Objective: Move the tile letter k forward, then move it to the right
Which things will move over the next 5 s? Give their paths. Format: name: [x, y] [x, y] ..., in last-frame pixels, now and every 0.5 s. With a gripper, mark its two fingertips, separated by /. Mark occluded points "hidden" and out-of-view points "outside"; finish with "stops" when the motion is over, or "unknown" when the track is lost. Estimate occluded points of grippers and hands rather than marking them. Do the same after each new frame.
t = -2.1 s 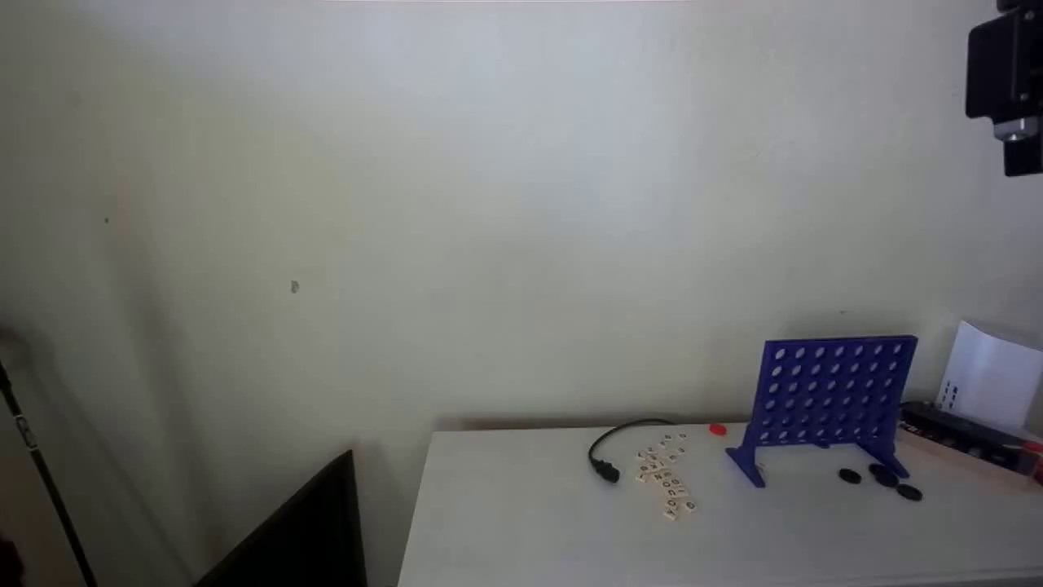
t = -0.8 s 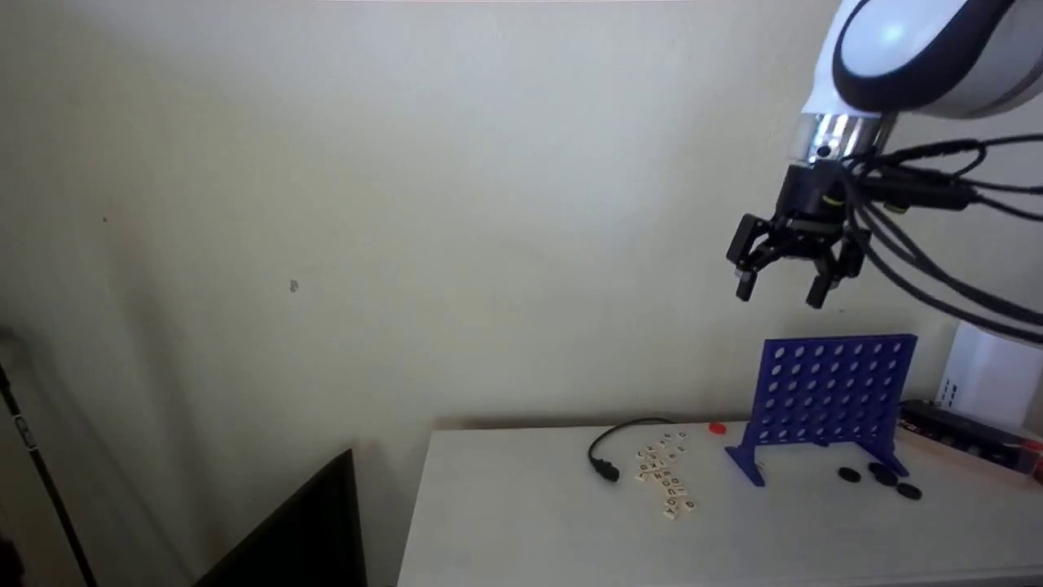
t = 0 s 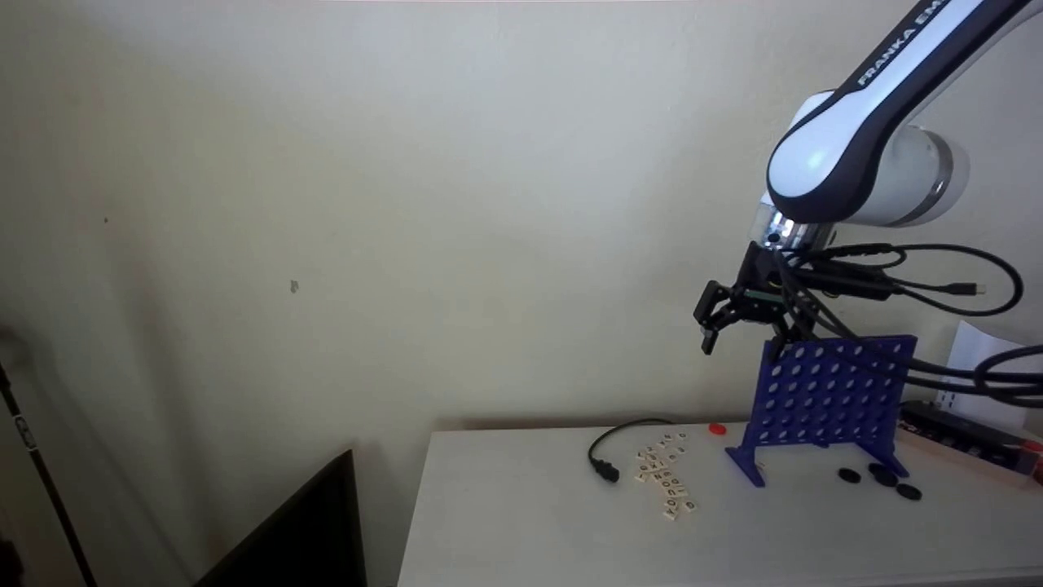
letter K tile: [665, 468] [665, 468] [665, 468] [665, 468] [665, 468] [665, 468] [665, 468] [665, 468] [676, 474] [702, 482] [717, 496]
gripper: [768, 362]/[709, 353] [695, 410]/[652, 401] [663, 445]/[649, 442] [658, 452]/[657, 452] [659, 466]/[659, 466] [649, 465]/[648, 465] [645, 462]/[645, 462] [658, 463]/[657, 463] [669, 468]/[669, 467] [693, 475]/[693, 475] [706, 489]/[705, 489]

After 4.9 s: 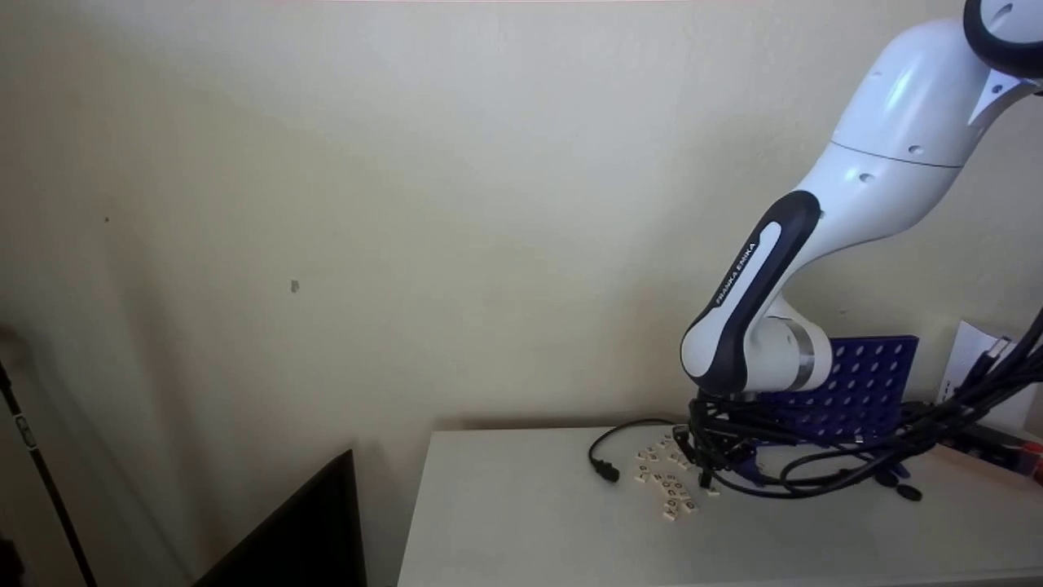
letter K tile: [714, 492] [737, 517] [761, 536] [761, 536] [761, 536] [761, 536] [761, 536] [761, 536] [762, 536] [773, 532] [796, 524]
gripper: [704, 486]/[704, 486] [728, 511]/[727, 511] [750, 524]/[729, 525] [784, 508]/[734, 512] [802, 510]/[747, 516] [783, 512]/[738, 529] [786, 515]/[758, 534] [775, 520]/[752, 537] [766, 529]/[750, 541] [764, 530]/[756, 536] [783, 520]/[775, 525]

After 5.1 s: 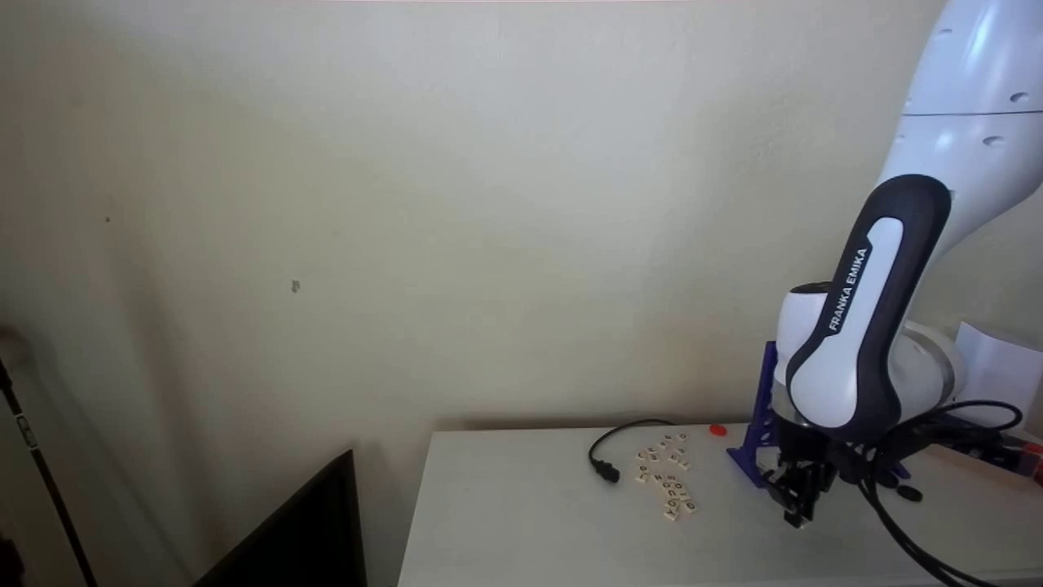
letter K tile: [802, 522] [886, 503] [961, 472] [974, 459] [980, 458] [998, 464] [976, 470] [957, 474] stops
gripper: [800, 518]/[790, 523] [884, 506]/[871, 507] [967, 463]/[950, 460] [982, 464]/[965, 461] [975, 451]/[959, 448] [1013, 468]/[995, 464] [983, 476]/[967, 472] [967, 477]/[945, 472] [1004, 484]/[945, 472] outside/[987, 495] [982, 468]/[928, 474]

